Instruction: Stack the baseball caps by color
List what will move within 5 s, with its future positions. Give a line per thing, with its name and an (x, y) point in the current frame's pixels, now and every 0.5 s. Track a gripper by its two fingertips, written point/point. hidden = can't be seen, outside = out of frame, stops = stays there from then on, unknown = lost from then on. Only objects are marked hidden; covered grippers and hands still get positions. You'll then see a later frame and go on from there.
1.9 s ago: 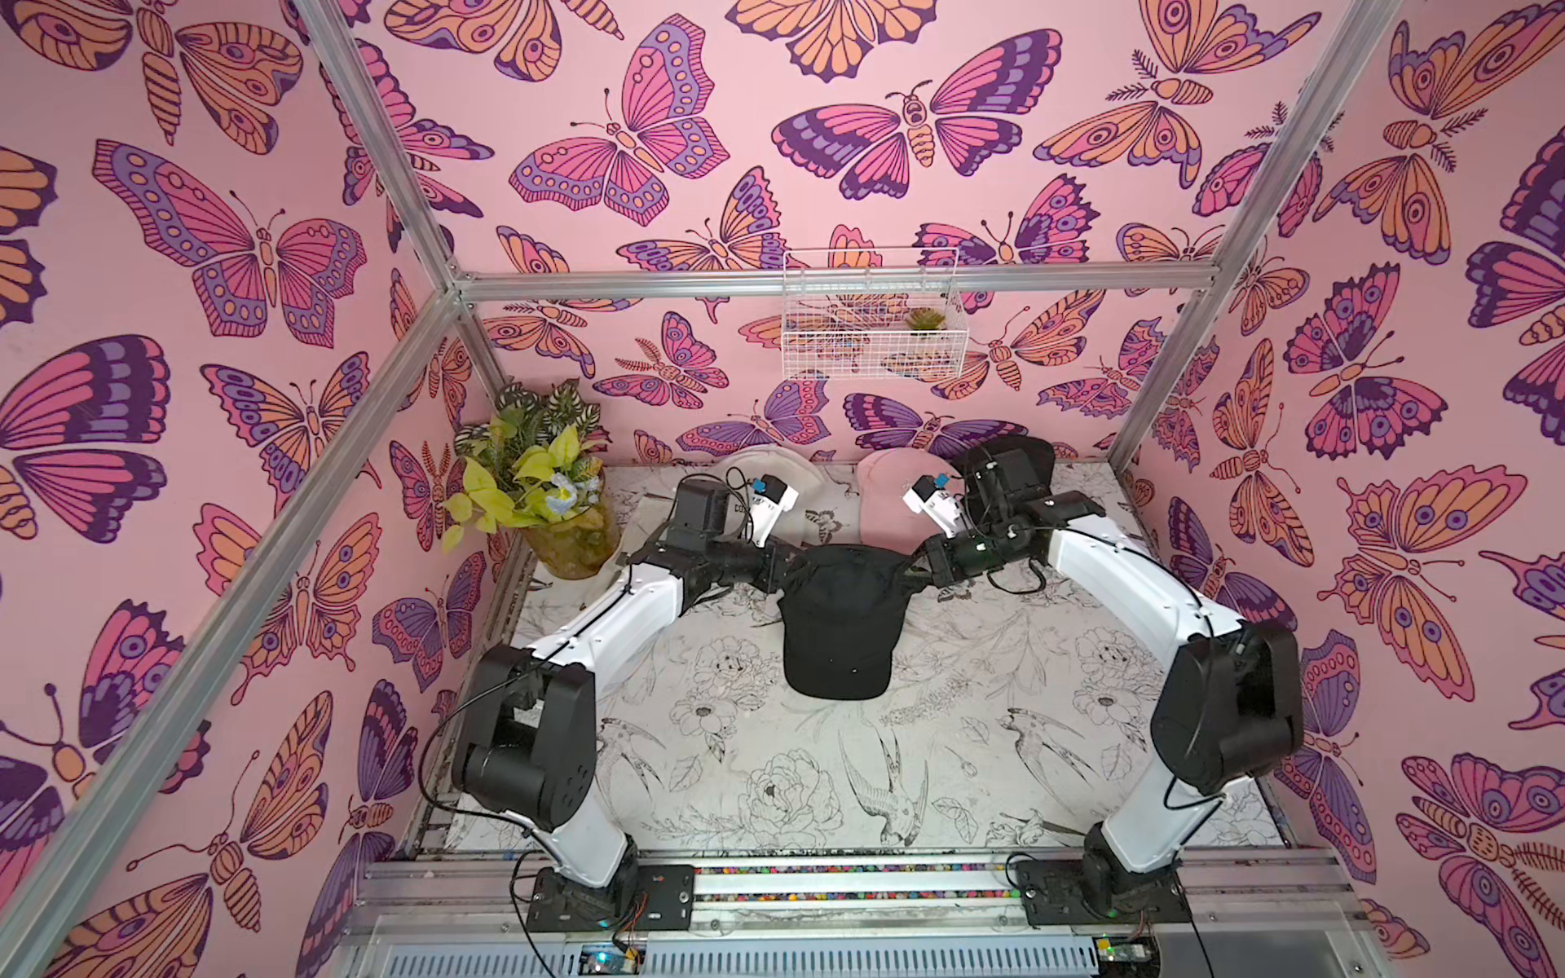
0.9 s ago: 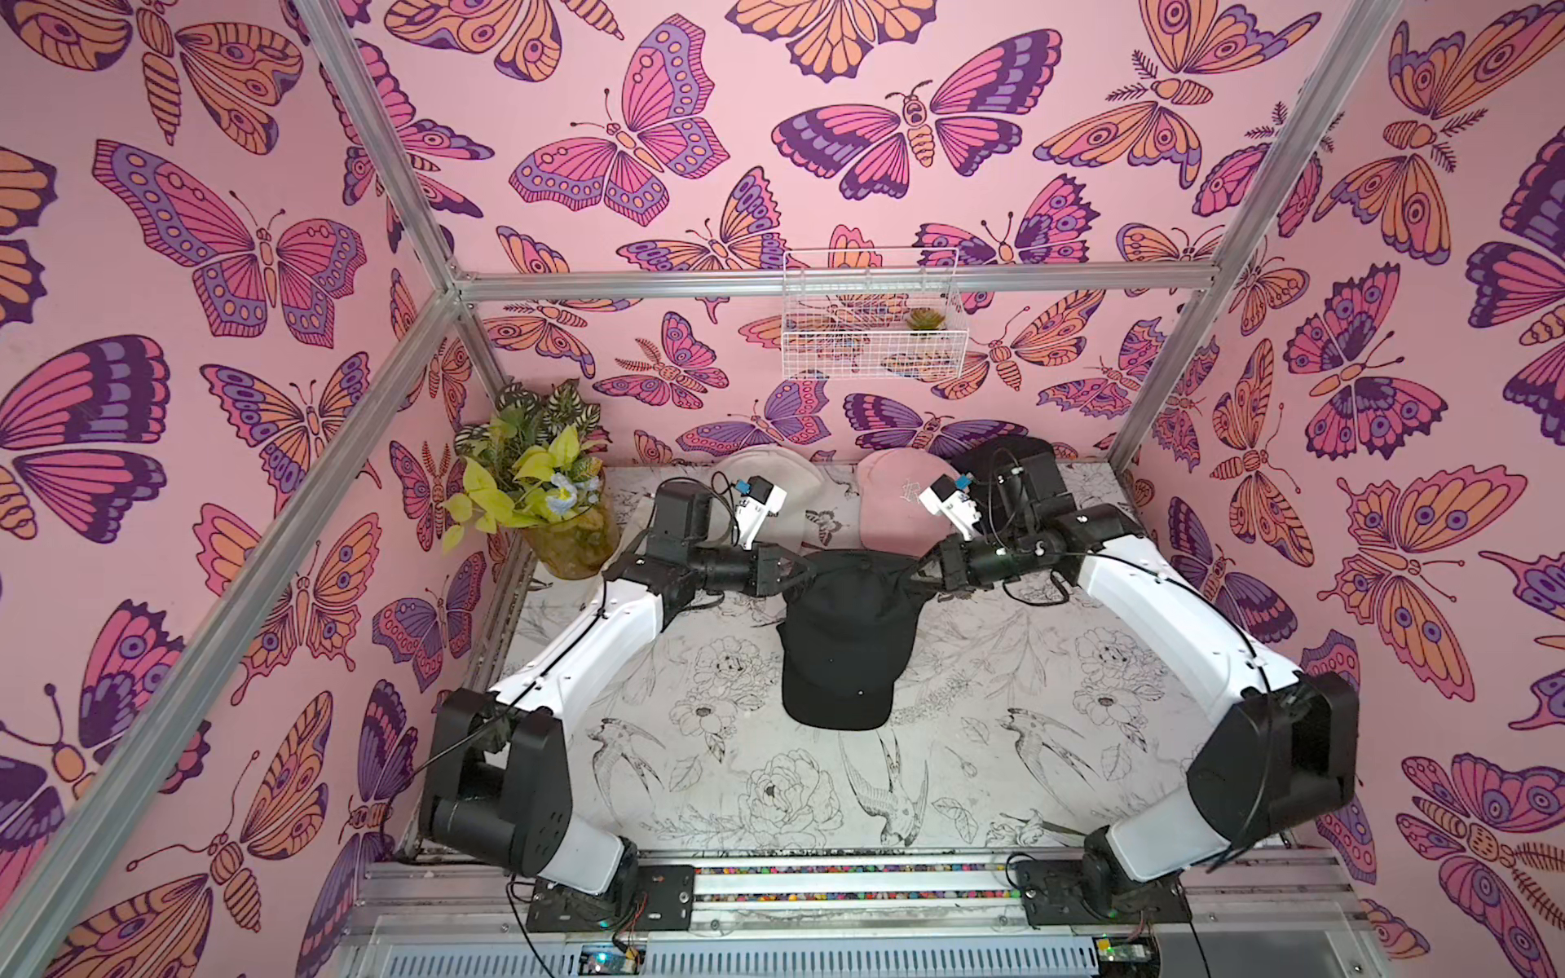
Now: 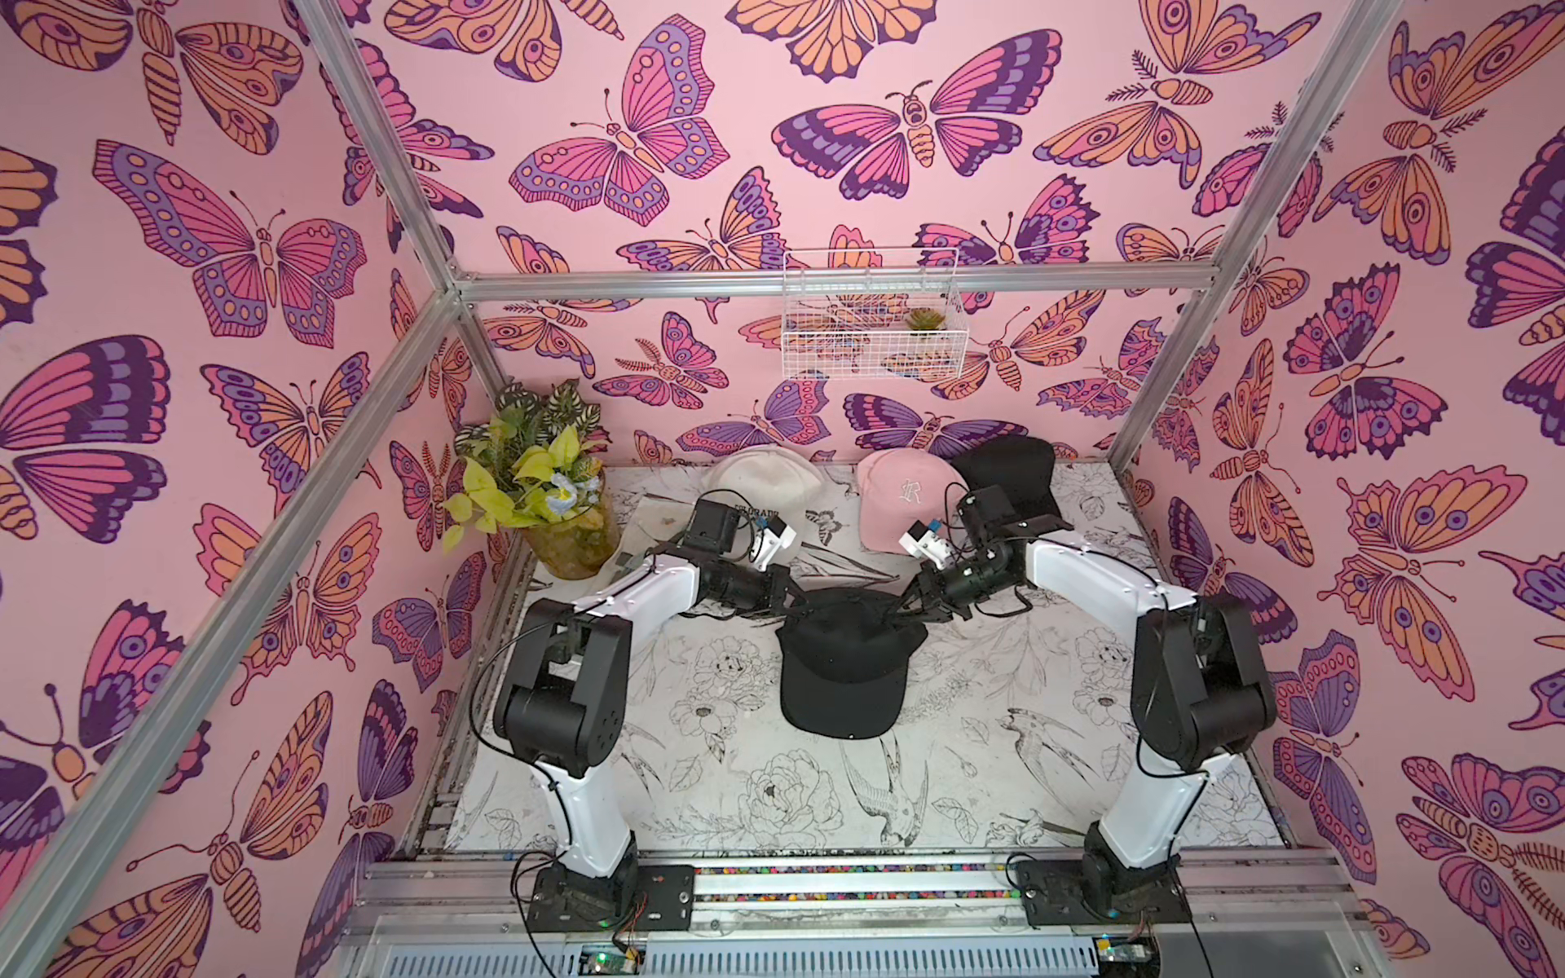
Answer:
black baseball cap: (849, 660) (836, 667) (831, 660) (831, 660) (831, 658) (822, 643) (824, 637) stops
robot's left gripper: (810, 605)/(812, 605) (790, 613)/(803, 613) (734, 616)/(783, 606) (781, 666)/(800, 665) (793, 675)/(797, 675) (782, 659)/(787, 658) (755, 655)/(770, 650) (722, 635)/(768, 612) (713, 637)/(758, 610) stops
robot's right gripper: (890, 615)/(891, 616) (882, 622)/(892, 624) (906, 610)/(949, 610) (858, 681)/(899, 663) (852, 690)/(883, 680) (837, 674)/(871, 664) (854, 635)/(901, 628) (991, 543)/(1025, 580) (1020, 534)/(1027, 574) (1021, 499)/(1016, 526) (1033, 509)/(1033, 512)

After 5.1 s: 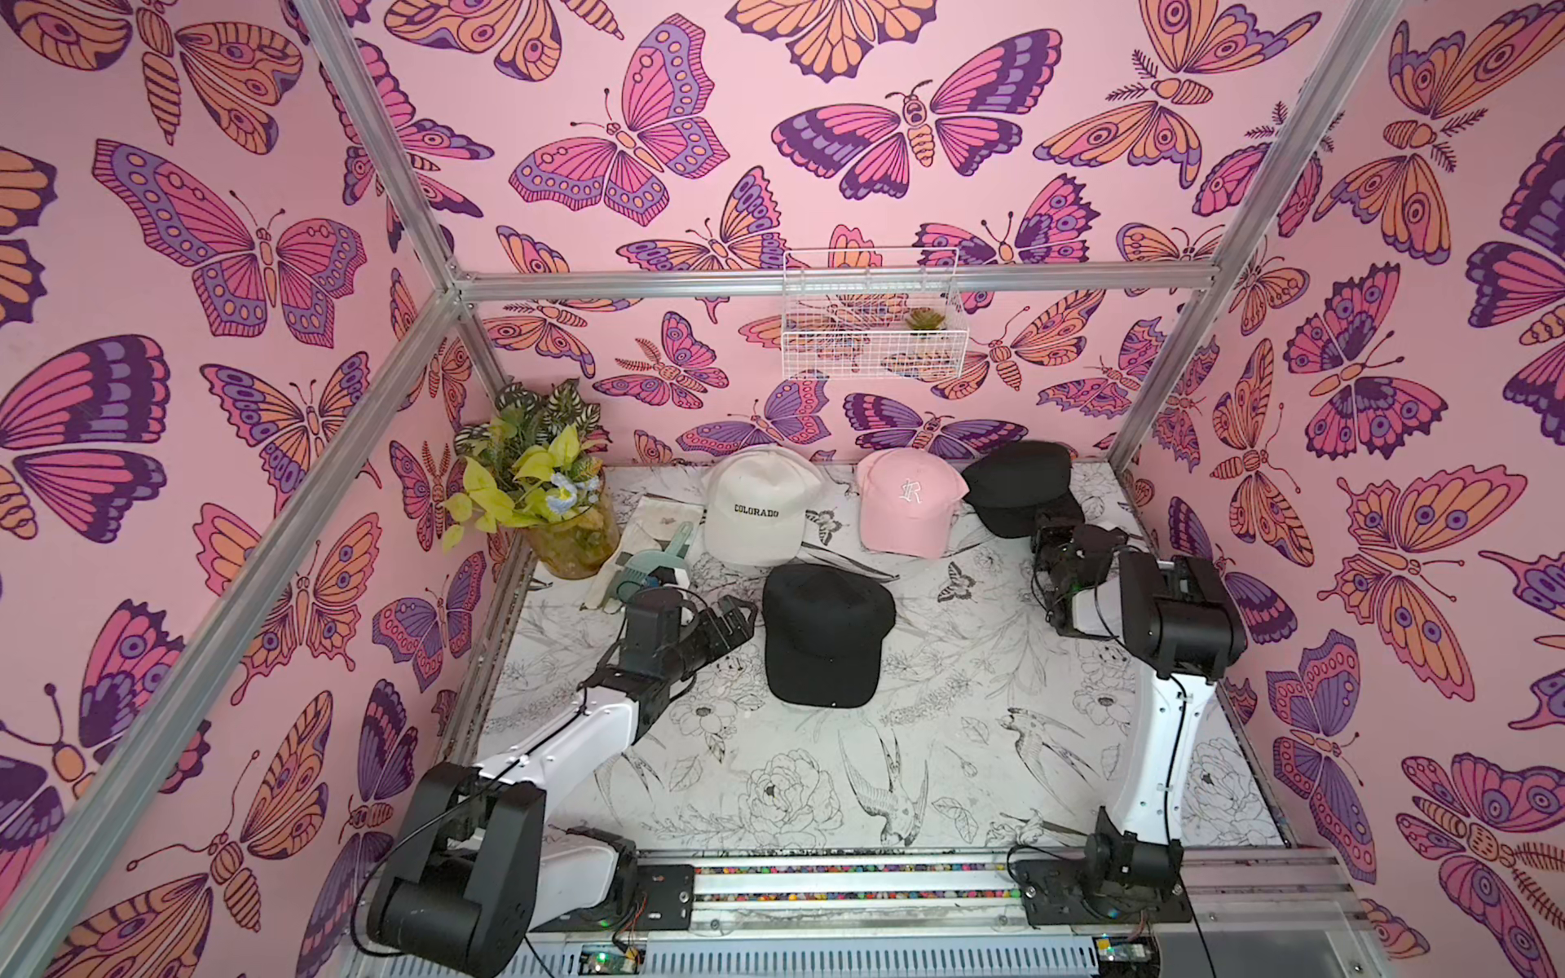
black baseball cap: (1022, 489) (1045, 491) (1048, 487) (1038, 485) (993, 481) (971, 479) (942, 499) (868, 517) (871, 568) (879, 595) (875, 606)
robot's left gripper: (711, 634)/(754, 607) (714, 634)/(755, 609) (734, 613)/(770, 589) (827, 562)/(852, 548) (927, 547)/(942, 540) (939, 530)/(943, 529) (913, 535)/(914, 535) (826, 562)/(828, 562) (831, 601)/(832, 603) (835, 620)/(836, 622) (834, 620)/(834, 622)
robot's right gripper: (1041, 510)/(1040, 513) (1083, 519)/(1082, 522) (1070, 518)/(1070, 520) (1052, 529)/(1052, 531) (1007, 530)/(1007, 531) (993, 523)/(992, 524) (959, 543)/(993, 563) (972, 522)/(1024, 520) (944, 556)/(983, 517) (934, 585)/(956, 521) (922, 617)/(919, 549)

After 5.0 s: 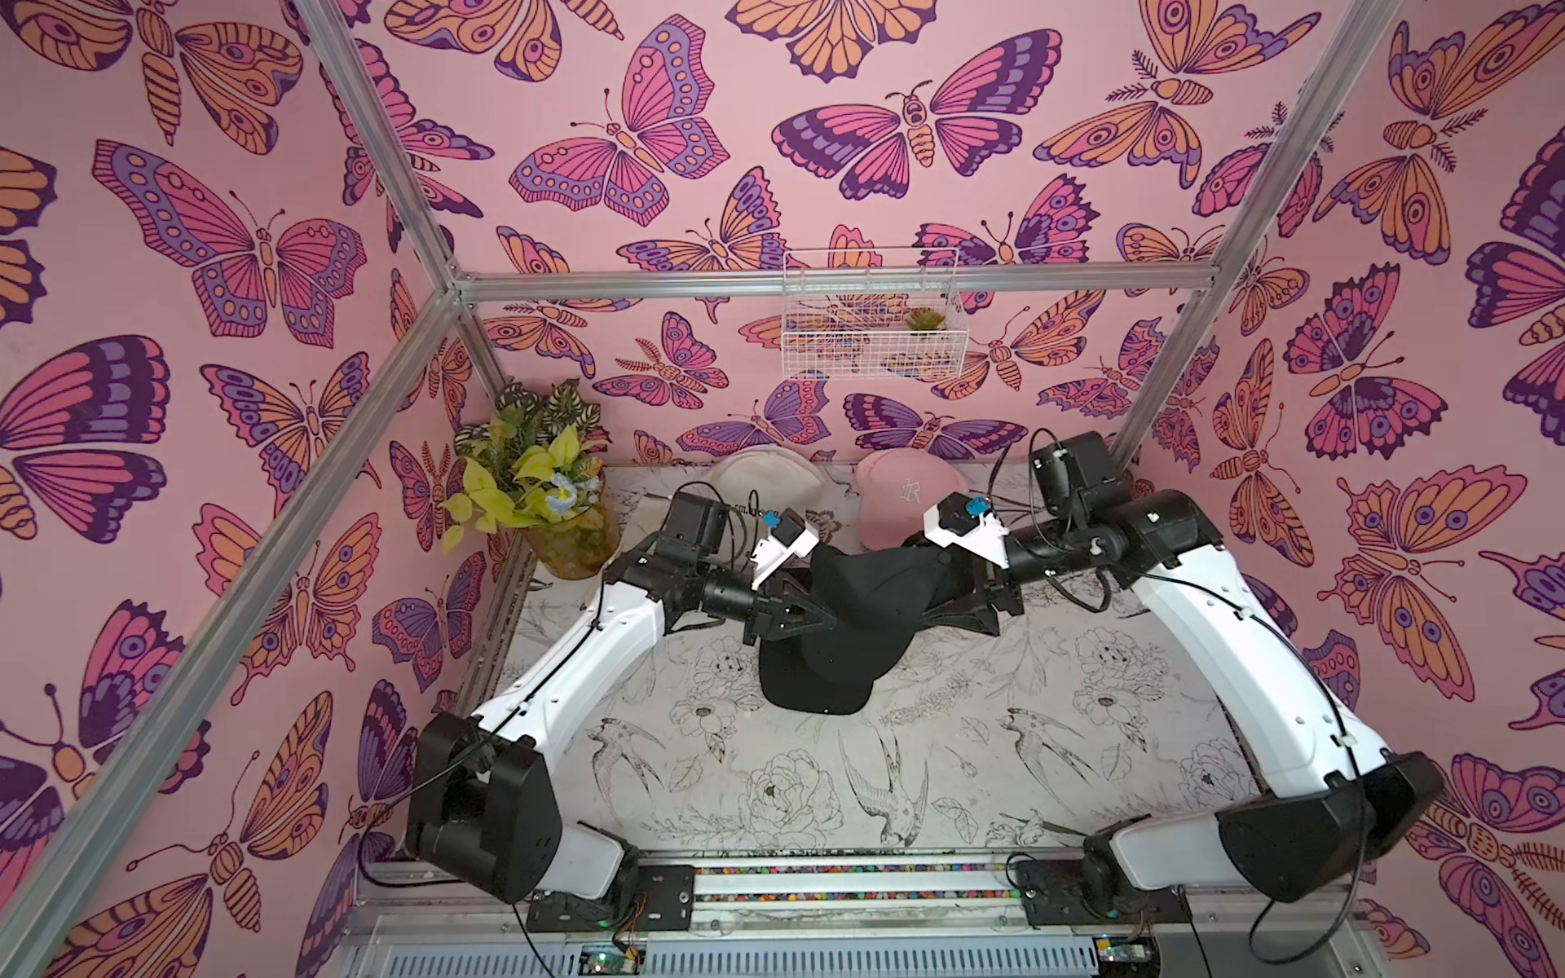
black baseball cap: (875, 606) (875, 609) (841, 633) (834, 633) (824, 633) (822, 641) (821, 641) (820, 641) (818, 636) (819, 619) (825, 611)
robot's left gripper: (834, 620)/(834, 622) (834, 614)/(835, 615) (804, 643)/(805, 644) (779, 649)/(791, 648) (760, 663)/(786, 658) (761, 664)/(784, 659) (758, 653)/(777, 648) (762, 655)/(776, 651) (769, 658)/(779, 655) (788, 625)/(798, 621) (803, 638)/(816, 634)
robot's right gripper: (922, 617)/(919, 549) (920, 606)/(919, 600) (870, 616)/(870, 612) (845, 600)/(847, 598) (822, 593)/(826, 591) (815, 600)/(828, 589) (870, 609)/(912, 584) (872, 677)/(895, 666) (847, 663)/(868, 656) (851, 623)/(873, 619) (861, 639)/(886, 640)

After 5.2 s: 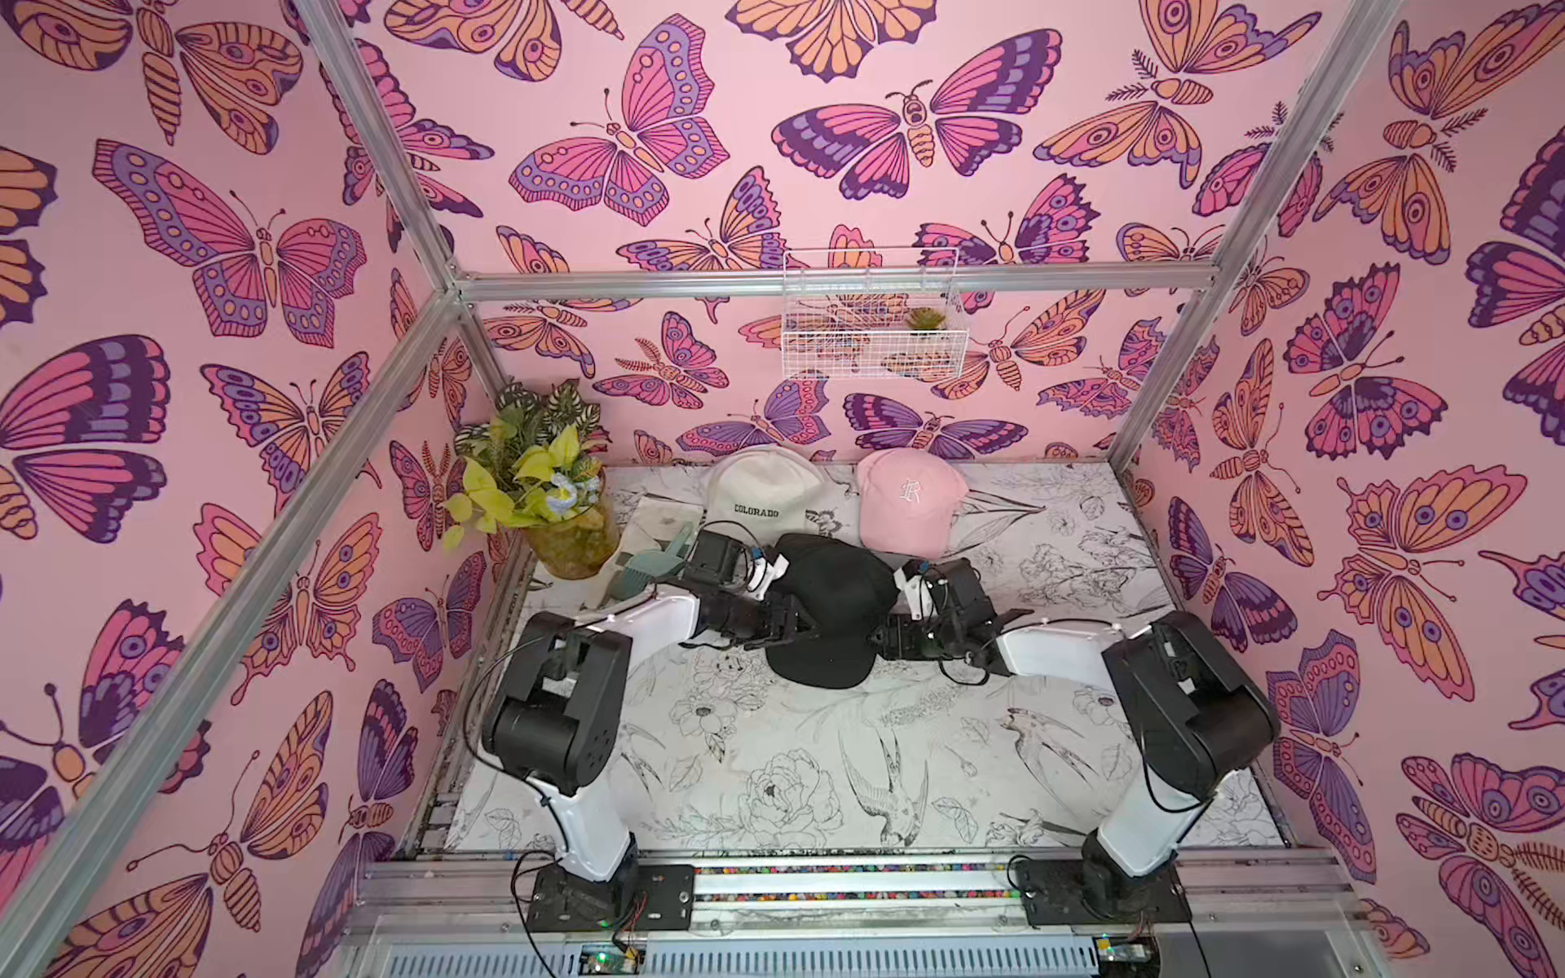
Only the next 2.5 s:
robot's left gripper: (790, 636)/(818, 630) (654, 595)/(712, 583) (587, 621)/(647, 608) (610, 620)/(668, 615) (601, 607)/(661, 600) (603, 605)/(663, 598)
robot's right gripper: (866, 639)/(897, 640) (939, 574)/(991, 580) (1051, 590)/(1114, 607) (1030, 588)/(1091, 597) (1016, 593)/(1075, 597) (1017, 591)/(1076, 596)

